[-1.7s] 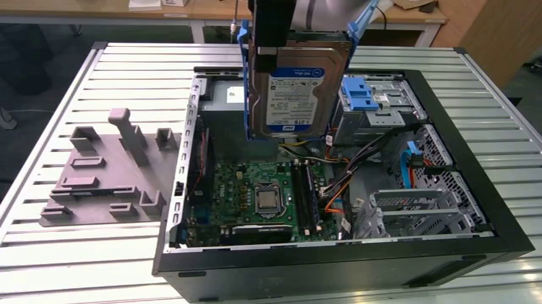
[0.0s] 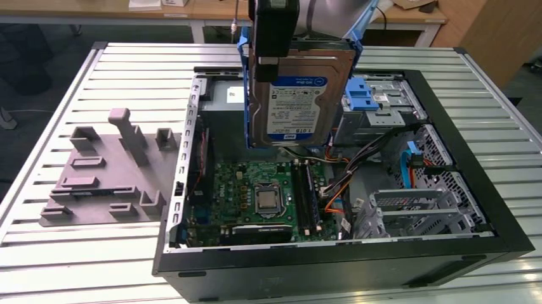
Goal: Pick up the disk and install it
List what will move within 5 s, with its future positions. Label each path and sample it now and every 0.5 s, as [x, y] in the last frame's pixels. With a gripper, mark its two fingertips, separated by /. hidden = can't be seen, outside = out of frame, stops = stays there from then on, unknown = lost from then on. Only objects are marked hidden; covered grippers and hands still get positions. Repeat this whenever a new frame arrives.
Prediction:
hard disk in blue caddy: [296, 93] [296, 93] [297, 94] [297, 95] [297, 95] [297, 96] [297, 96] [298, 96] [300, 96] [303, 98] [305, 101]
gripper: [266, 63]/[267, 79] [266, 64]/[267, 80] [266, 64]/[267, 80] [266, 65]/[267, 81] [266, 66]/[267, 82] [266, 66]/[268, 82] [266, 67]/[268, 83] [266, 67]/[268, 83] [268, 67]/[270, 83] [273, 67]/[275, 83] [273, 71]/[275, 88]

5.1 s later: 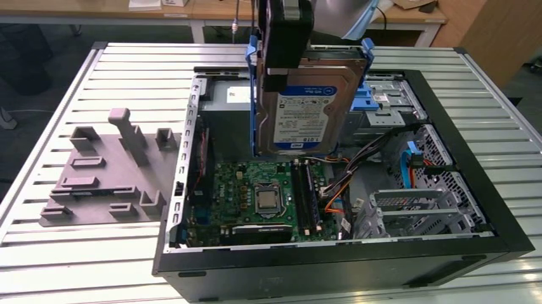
hard disk in blue caddy: [305, 101] [312, 106] [323, 106] [327, 108] [329, 111] [331, 117] [336, 120] [346, 122] [355, 123] [361, 129] [366, 138]
gripper: [273, 73]/[275, 89] [281, 77]/[283, 94] [293, 77]/[296, 94] [294, 78]/[297, 95] [295, 82]/[298, 100] [296, 88]/[299, 106] [301, 91]/[305, 110] [314, 92]/[318, 111] [324, 92]/[329, 111] [326, 99]/[332, 119] [329, 108]/[335, 129]

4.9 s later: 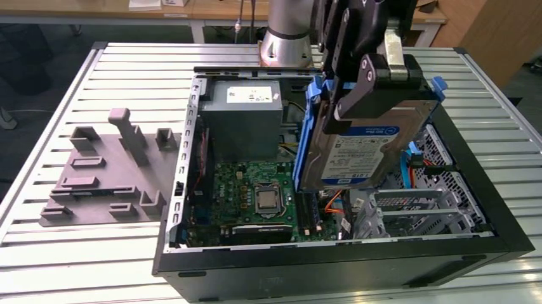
hard disk in blue caddy: [364, 138] [373, 139] [377, 140] [379, 141] [389, 143] [398, 145] [407, 150] [416, 151] [422, 151] [427, 152] [440, 153]
gripper: [328, 107]/[334, 128] [338, 110]/[344, 130] [346, 110]/[352, 131] [346, 110]/[353, 131] [356, 111]/[363, 132] [366, 117]/[375, 138] [377, 121]/[386, 142] [390, 123]/[399, 143] [391, 123]/[400, 143] [399, 124]/[409, 145] [411, 125]/[422, 145]

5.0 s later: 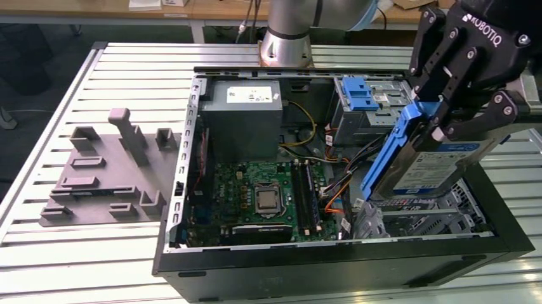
hard disk in blue caddy: [440, 153] [442, 154] [445, 155] [450, 156] [454, 158] [455, 159] [455, 160] [454, 162] stops
gripper: [411, 125]/[422, 145] [414, 126]/[425, 146] [418, 127]/[429, 147] [424, 129]/[435, 149] [428, 130]/[439, 150] [429, 132]/[440, 152] [429, 133]/[440, 153] [429, 135]/[439, 155] [428, 137]/[438, 157] stops

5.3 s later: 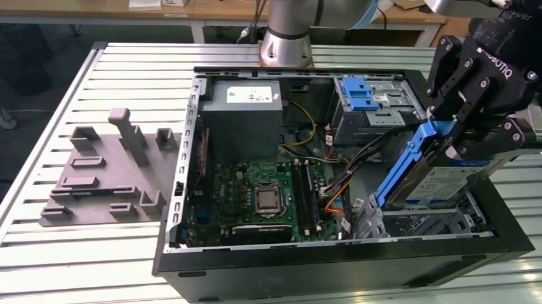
hard disk in blue caddy: [451, 165] [422, 193] [405, 210] stops
gripper: [426, 140]/[436, 160] [423, 140]/[436, 165] [420, 146]/[431, 170] [420, 159]/[423, 168] [418, 167]/[418, 168] [418, 167]/[418, 168] [418, 168]/[418, 168] [418, 168]/[418, 168] [418, 168]/[418, 168] [425, 168]/[425, 168] [431, 168]/[431, 169]

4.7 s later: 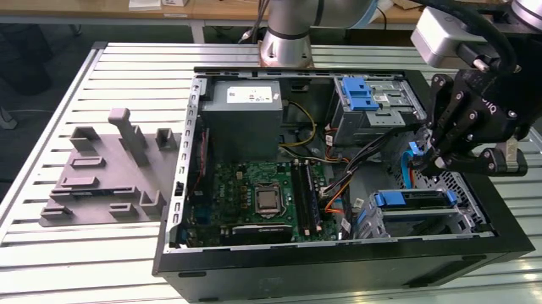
gripper: [427, 168]/[428, 168] [434, 168]/[435, 169] [439, 168]/[439, 168] [444, 166]/[445, 166] [444, 162]/[444, 162] [440, 161]/[440, 162] [440, 162]/[440, 163] [438, 162]/[440, 164] [437, 163]/[439, 168] [434, 163]/[439, 172] [434, 164]/[438, 174]

